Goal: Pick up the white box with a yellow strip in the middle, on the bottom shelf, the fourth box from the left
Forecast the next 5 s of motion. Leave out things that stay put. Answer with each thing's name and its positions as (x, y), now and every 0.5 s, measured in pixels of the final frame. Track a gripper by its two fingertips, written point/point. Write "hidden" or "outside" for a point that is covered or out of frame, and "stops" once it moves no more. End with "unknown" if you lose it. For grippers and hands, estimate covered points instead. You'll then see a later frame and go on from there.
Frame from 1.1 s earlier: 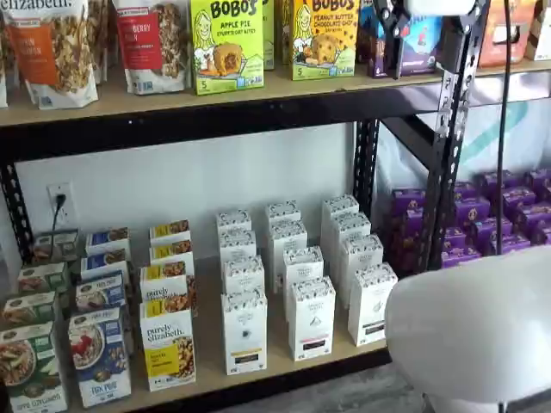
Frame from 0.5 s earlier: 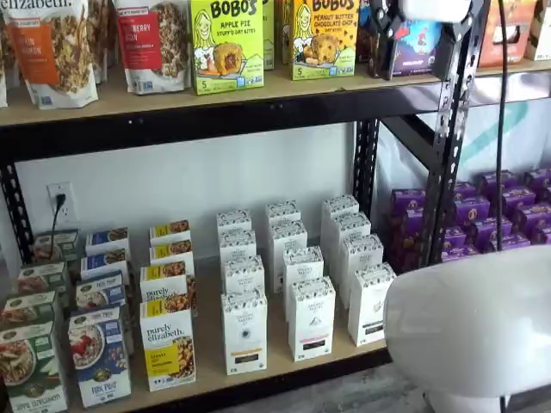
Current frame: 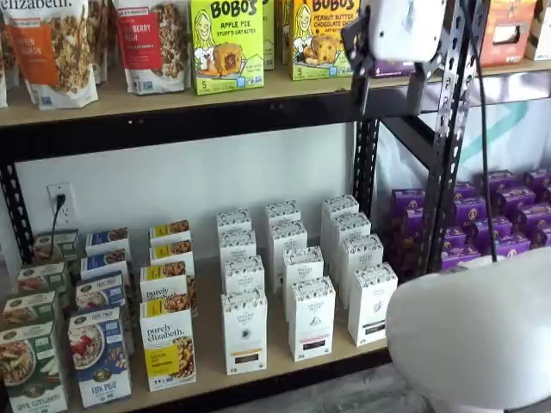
gripper: (359, 107)/(410, 108) (334, 155)/(382, 153) (305, 194)/(351, 190) (278, 220)/(321, 215) (270, 232)/(311, 224) (262, 251)/(300, 244) (255, 261)/(292, 255) (247, 268)/(283, 262) (243, 275)/(278, 269) (242, 279)/(275, 274) (242, 284)/(274, 280)

